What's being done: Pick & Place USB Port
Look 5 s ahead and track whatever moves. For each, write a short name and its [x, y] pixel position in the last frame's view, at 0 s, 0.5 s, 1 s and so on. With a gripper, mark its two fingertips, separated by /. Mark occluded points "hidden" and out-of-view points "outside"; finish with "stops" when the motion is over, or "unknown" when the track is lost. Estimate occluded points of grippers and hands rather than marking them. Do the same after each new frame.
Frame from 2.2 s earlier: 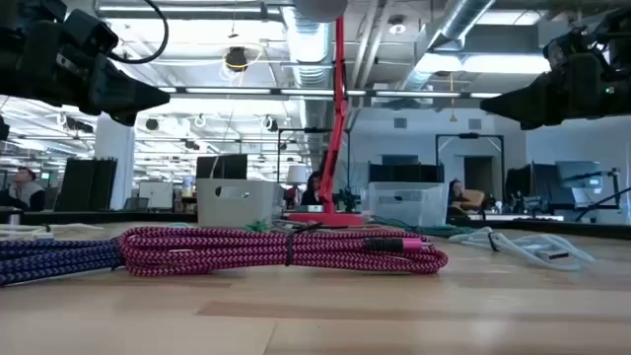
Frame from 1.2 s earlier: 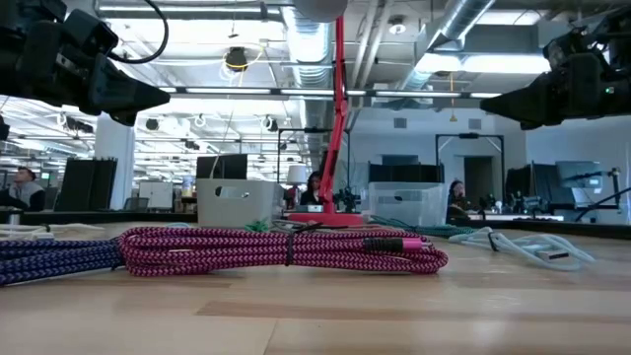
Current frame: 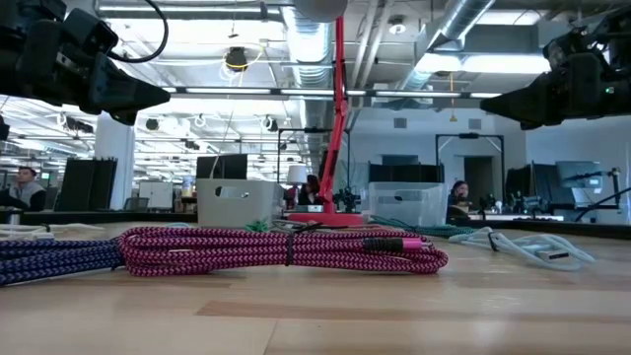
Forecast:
robot's left gripper: [169, 98]/[168, 97] [169, 98]/[168, 97] [169, 98]/[168, 97] [169, 98]/[168, 97] [171, 91]/[169, 90] [188, 100]/[187, 99] [210, 121]/[211, 120] [218, 112]/[218, 111] stops
robot's right gripper: [480, 108]/[480, 108] [480, 108]/[480, 108] [480, 108]/[480, 108] [480, 106]/[480, 106] [480, 103]/[480, 103] [483, 74]/[483, 74] [470, 74]/[470, 74] [459, 121]/[459, 121] [442, 131]/[442, 131] [421, 170]/[422, 171] [416, 204]/[423, 205]

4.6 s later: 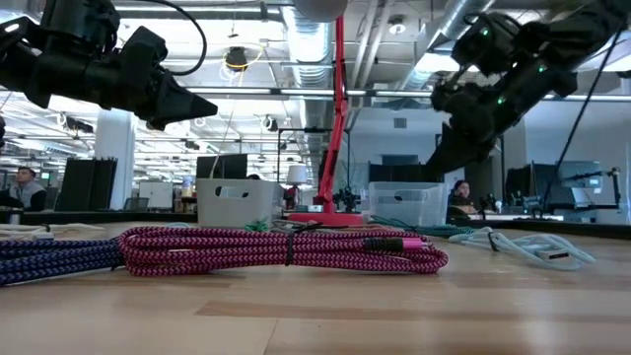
dark green coiled USB cable: [422, 229] [422, 229] [422, 229] [419, 227] [416, 220] [408, 176] [405, 135] [407, 146] [408, 172] [408, 198] [408, 212]
robot's right gripper: [420, 178]/[422, 179] [412, 207]/[419, 209] [401, 239]/[410, 235] [404, 237]/[408, 235] [406, 234]/[407, 234] [392, 167]/[393, 167] [399, 140]/[399, 141] [397, 149]/[398, 149] [383, 183]/[384, 183] [397, 200]/[397, 200] [399, 202]/[401, 202]

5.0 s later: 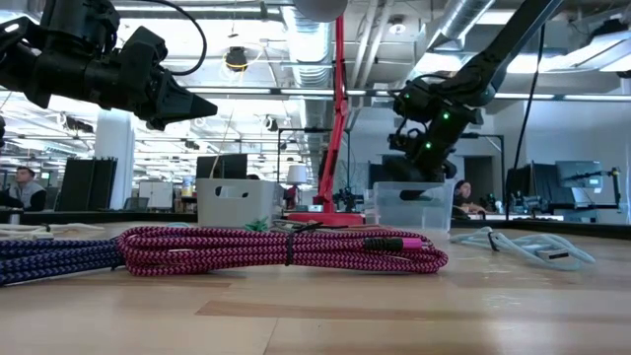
robot's left gripper: [218, 111]/[218, 110] [218, 111]/[218, 110] [218, 111]/[218, 110] [218, 111]/[218, 110] [218, 111]/[218, 110] [218, 111]/[218, 110] [218, 111]/[218, 110] [215, 103]/[215, 102] [215, 103]/[214, 101] [211, 99]/[210, 97] [211, 101]/[209, 99]
robot's right gripper: [399, 202]/[401, 202] [394, 199]/[397, 199] [375, 146]/[377, 146] [396, 134]/[397, 135] [423, 139]/[422, 140] [461, 133]/[460, 138] [512, 188]/[512, 192] [522, 185]/[530, 196] [473, 235]/[496, 242] [481, 249]/[495, 252] [483, 251]/[506, 254]

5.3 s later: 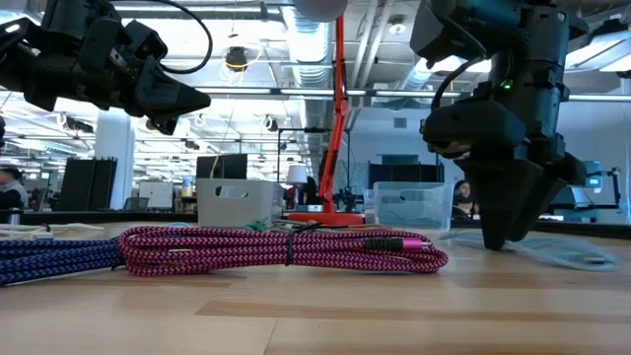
light blue coiled USB cable: [527, 249] [517, 226] [385, 127] [308, 101] [251, 97] [234, 99] [227, 102] [222, 105] [224, 110] [229, 121] [233, 128]
robot's left gripper: [210, 102]/[209, 100] [210, 102]/[209, 101] [212, 100]/[211, 98] [215, 102]/[210, 91] [221, 109]/[212, 92] [226, 92]/[216, 73] [225, 83]/[220, 74] [223, 78]/[222, 77] [228, 85]/[228, 84] [229, 105]/[229, 105] [236, 109]/[237, 108]
robot's right gripper: [492, 253]/[503, 254] [488, 238]/[488, 238] [364, 110]/[364, 110] [314, 98]/[314, 98] [246, 98]/[246, 98] [210, 99]/[210, 99] [213, 97]/[213, 97] [214, 98]/[214, 98] [230, 97]/[234, 100] [275, 99]/[278, 101] [332, 89]/[334, 88]

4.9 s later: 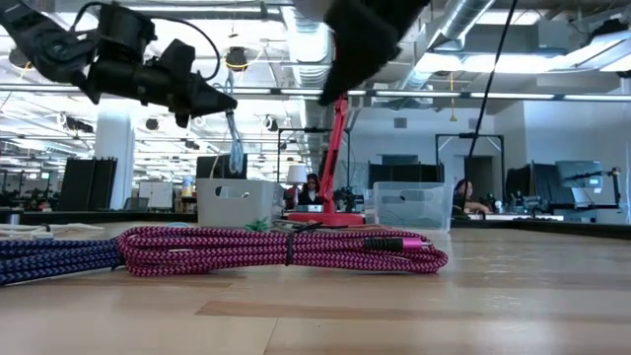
light blue coiled USB cable: [233, 124] [234, 144] [246, 162] [243, 177] [240, 191] [239, 200] hidden hidden hidden hidden hidden
robot's left gripper: [237, 107]/[237, 106] [236, 126]/[236, 126] [253, 151]/[253, 151] [242, 176]/[242, 175] [237, 177]/[239, 176] [236, 181]/[241, 177] [246, 173]/[252, 168] [267, 101]/[267, 94] [273, 82]/[270, 73] [286, 132]/[283, 125] [304, 121]/[301, 116]
robot's right gripper: [324, 103]/[326, 101] [383, 61]/[385, 62] [455, 70]/[456, 71] [486, 79]/[487, 81] [487, 78]/[488, 80] [486, 77]/[487, 79] [486, 76]/[487, 77] [483, 85]/[484, 86] [486, 92]/[486, 93] [475, 100]/[476, 101] [474, 101]/[475, 102]

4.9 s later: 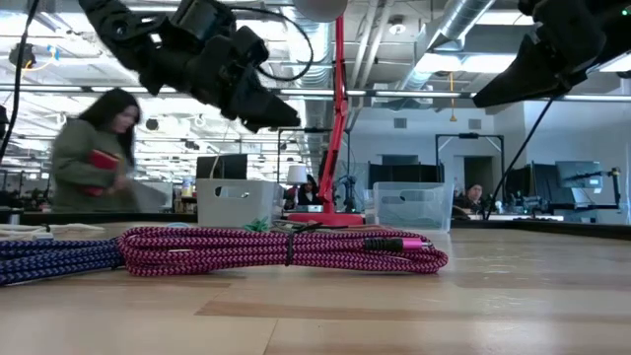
red coiled USB cable: [345, 230] [345, 230] [345, 230] [345, 230] [345, 230] [345, 230] [345, 230] [345, 230] [345, 230] [349, 229] [353, 196]
robot's left gripper: [300, 121]/[296, 114] [310, 153]/[304, 150] [311, 169]/[305, 168] [329, 175]/[323, 174] [330, 192]/[325, 193] [334, 189]/[330, 189] [336, 187]/[333, 187] [336, 190]/[332, 190] [330, 222]/[326, 223] [330, 233]/[328, 234] [344, 194]/[344, 194]
robot's right gripper: [475, 101]/[476, 102] [473, 102]/[474, 103] [467, 105]/[469, 106] [469, 107]/[470, 108] [480, 98]/[481, 98] [512, 68]/[511, 69] [497, 94]/[497, 94] [482, 93]/[481, 94] [473, 95]/[473, 95] stops

